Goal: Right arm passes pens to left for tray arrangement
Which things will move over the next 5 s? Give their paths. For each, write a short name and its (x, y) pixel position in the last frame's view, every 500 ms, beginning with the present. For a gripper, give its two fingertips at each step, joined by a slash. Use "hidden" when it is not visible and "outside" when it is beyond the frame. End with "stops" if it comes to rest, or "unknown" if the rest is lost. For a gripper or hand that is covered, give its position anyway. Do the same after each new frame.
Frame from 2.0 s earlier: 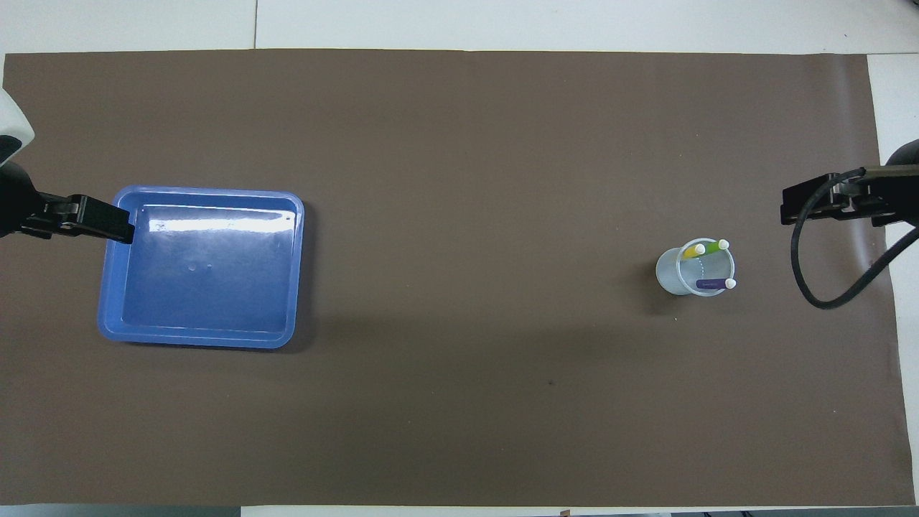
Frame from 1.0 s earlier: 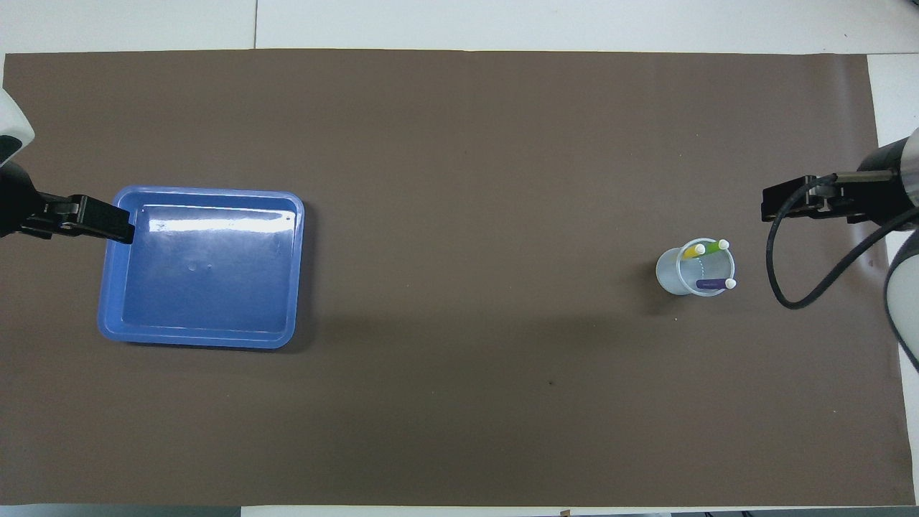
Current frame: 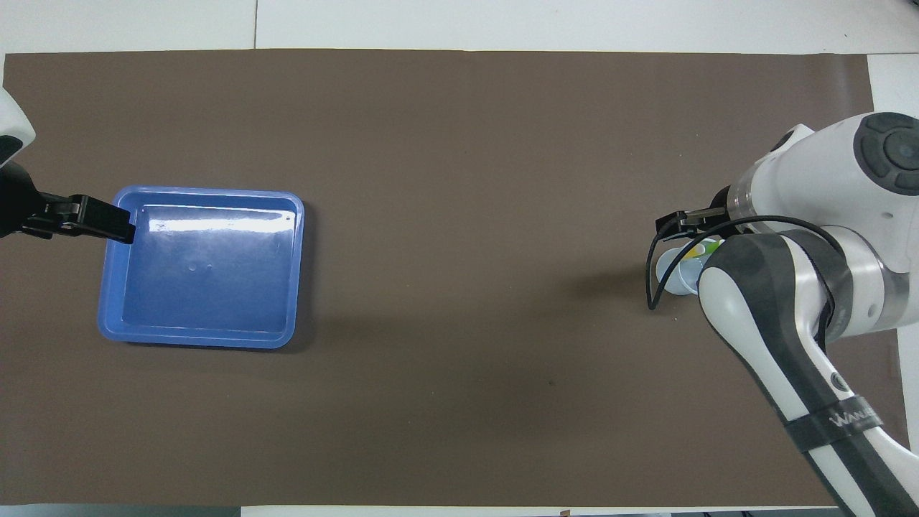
yellow pen: (686, 258) (686, 258) hidden hidden (691, 261) (714, 271) (725, 281) (619, 255) (461, 240) (360, 250) (289, 275)
green pen: (704, 254) hidden hidden hidden hidden (704, 254) (704, 254) hidden hidden hidden (692, 270)
robot's left gripper: (125, 233)/(47, 229) (125, 233)/(47, 229) (125, 233)/(47, 229) (125, 233)/(47, 229) (125, 233)/(47, 229) (124, 233)/(46, 229) (129, 235)/(56, 234) (138, 243)/(82, 261) (158, 211)/(126, 263) (176, 221)/(169, 285) (187, 233)/(197, 304)
robot's right gripper: (726, 233)/(668, 239) (715, 243)/(671, 248) (713, 250)/(674, 255) (700, 249)/(687, 250) (703, 249)/(693, 250) (749, 259)/(736, 260) (755, 266)/(743, 267) (659, 243)/(649, 240) (492, 234)/(485, 226) (376, 262)/(369, 253) (333, 281)/(326, 272)

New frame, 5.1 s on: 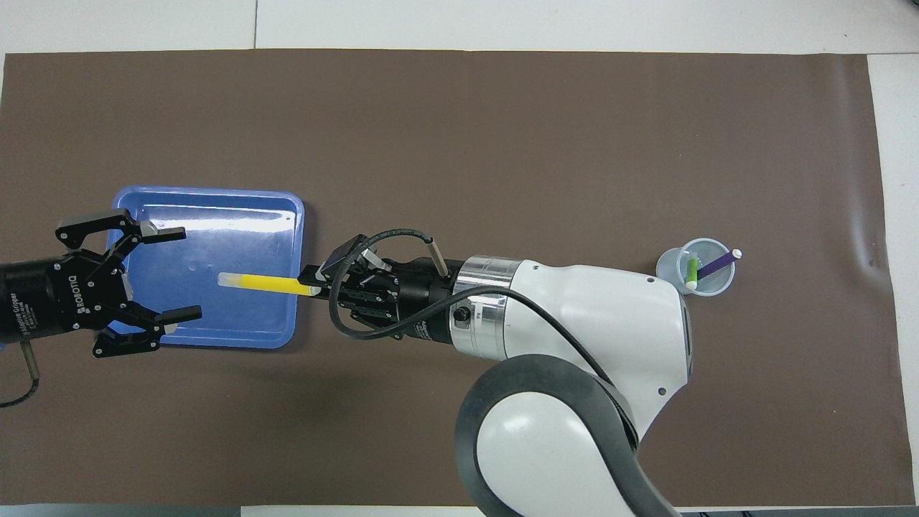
yellow pen: (269, 284) (259, 284) (249, 284) (248, 284) (250, 281) (250, 280) (251, 281) (261, 281) (257, 285) (238, 291) (235, 288)
robot's left gripper: (182, 233)/(197, 306) (180, 240)/(202, 312) (217, 241)/(235, 307) (229, 250)/(240, 294) (238, 266)/(241, 279) (238, 266)/(241, 279) (235, 264)/(238, 277) (243, 264)/(243, 276) (243, 262)/(237, 271) (227, 268)/(218, 273) (242, 265)/(232, 266)
robot's right gripper: (324, 287)/(318, 277) (308, 289)/(302, 280) (304, 287)/(298, 277) (304, 287)/(298, 277) (305, 285)/(298, 275) (306, 287)/(298, 275) (351, 289)/(313, 239) (431, 248)/(395, 198) (552, 233)/(507, 199) (674, 216)/(613, 204) (777, 211)/(708, 204)

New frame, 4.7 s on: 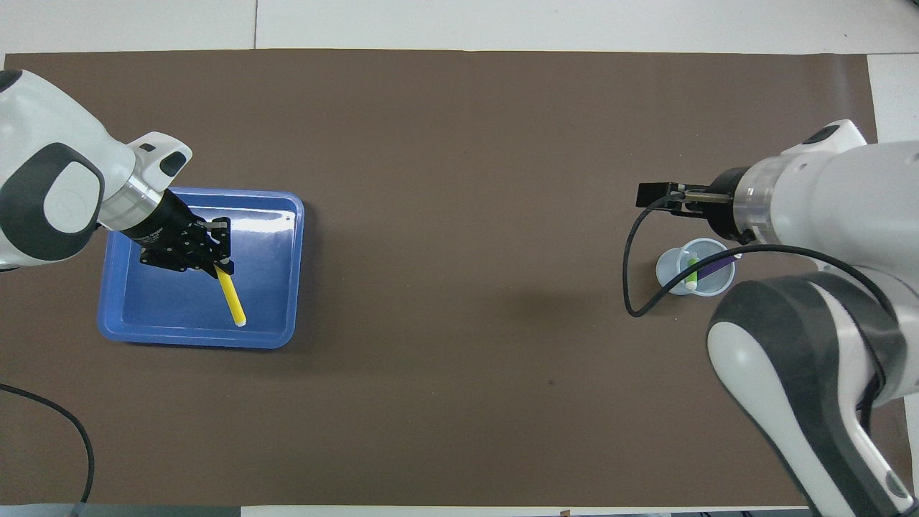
robot's left gripper: (228, 267)/(219, 270) (242, 264)/(232, 264) (239, 264)/(230, 264) (244, 271)/(235, 271) (253, 271)/(227, 271) (257, 268)/(209, 268) (248, 267)/(197, 266) (229, 253)/(169, 258) (221, 242)/(163, 269) (210, 242)/(174, 285) (199, 257)/(181, 309)
robot's right gripper: (714, 208)/(650, 199) (803, 211)/(729, 206) (864, 204)/(779, 196) (846, 194)/(765, 187) (786, 212)/(716, 210) (799, 230)/(738, 229) (765, 243)/(714, 236) (751, 253)/(713, 247) (743, 258)/(715, 253) (741, 258)/(717, 254) (739, 254)/(729, 253)

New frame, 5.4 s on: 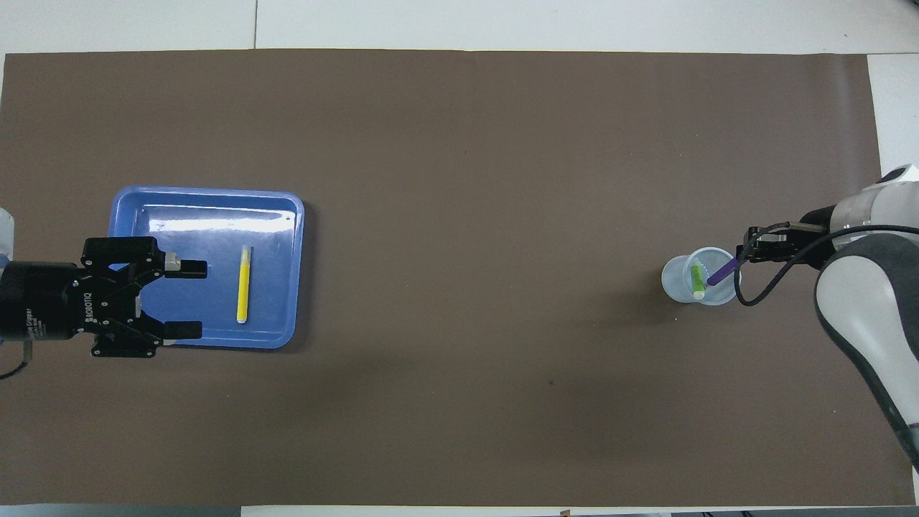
purple pen: (721, 274) (718, 272) (625, 262) (495, 249) (379, 256) (329, 258) (311, 266) (302, 270) stops
robot's left gripper: (203, 270)/(198, 325) (208, 249)/(219, 315) (246, 229)/(262, 300) (280, 239)/(291, 310) (305, 244)/(316, 315) (323, 248)/(332, 312) (322, 249)/(331, 301) (312, 250)/(320, 285) (305, 253)/(310, 271) stops
robot's right gripper: (752, 255)/(741, 253) (781, 254)/(769, 253) (671, 248)/(661, 241) (527, 246)/(520, 235) (425, 256)/(419, 242) (368, 259)/(363, 246) (360, 263)/(354, 250) (351, 272)/(345, 258) (351, 272)/(346, 258) (350, 272)/(345, 258) (360, 286)/(343, 240)

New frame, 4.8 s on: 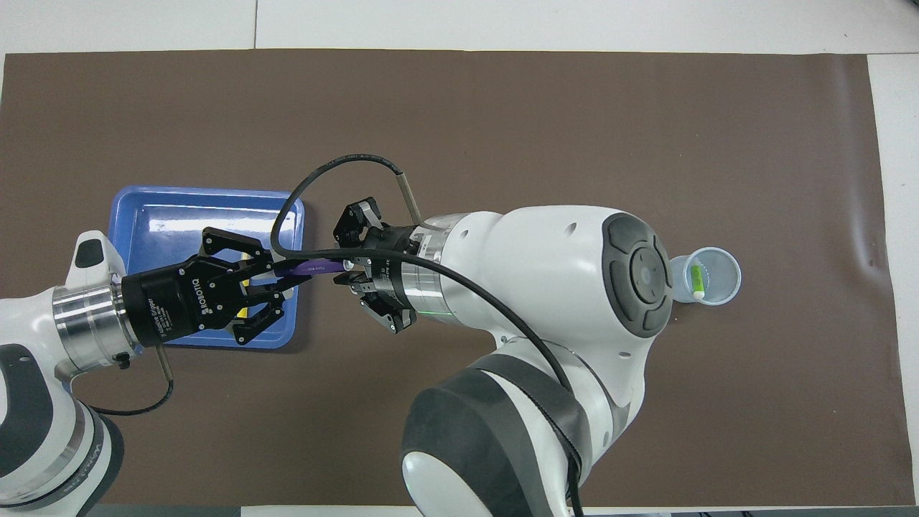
purple pen: (302, 269) (301, 265) (283, 245) (249, 247) (225, 268) (157, 297) (180, 287) (185, 291) stops
green pen: (698, 279) (698, 279) hidden (698, 279) (698, 279) (698, 279) (698, 279) (694, 275) (690, 270) (676, 265) (643, 259)
translucent plastic cup: (701, 276) (701, 276) (701, 276) (701, 276) (701, 276) (701, 276) (701, 276) (695, 272) (685, 267) stops
robot's left gripper: (304, 253)/(308, 268) (296, 249)/(300, 263) (279, 231)/(280, 245) (245, 232)/(240, 244) (194, 268)/(184, 275) (153, 283)/(140, 284) (184, 273)/(172, 272) (190, 277)/(178, 277) (191, 283)/(179, 283) (199, 283)/(167, 283) (205, 281)/(158, 281)
robot's right gripper: (352, 277)/(343, 253) (400, 274)/(371, 206) (539, 236)/(493, 184) (654, 219)/(592, 198) (741, 224)/(677, 222) (730, 261)/(675, 258) (729, 283)/(685, 282) (721, 288)/(683, 287) (705, 289)/(694, 289) (723, 284)/(711, 284) (724, 280)/(711, 279)

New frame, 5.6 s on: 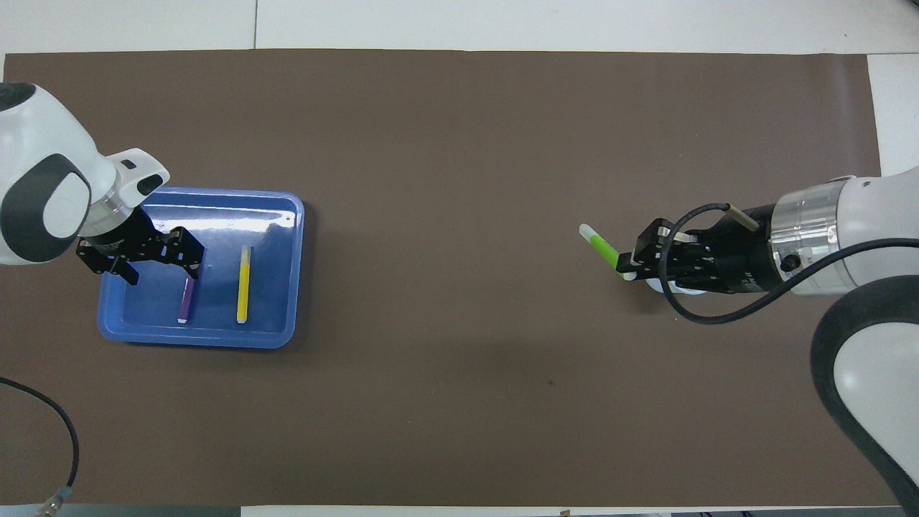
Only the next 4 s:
green pen: (607, 251) (428, 254) (344, 271) (307, 277) (278, 276) (255, 273) stops
robot's left gripper: (189, 270)/(131, 278) (184, 246)/(135, 278) (182, 226)/(161, 284) (194, 231)/(196, 300) (212, 224)/(219, 292) (238, 224)/(247, 288) (241, 225)/(251, 278) (251, 238)/(256, 266) (253, 246)/(256, 262)
robot's right gripper: (610, 269)/(600, 262) (460, 276)/(452, 267) (368, 296)/(360, 285) (324, 303)/(316, 292) (298, 301)/(290, 290) (279, 298)/(272, 286) (275, 299)/(268, 287) (276, 298)/(269, 286) (278, 292)/(271, 279)

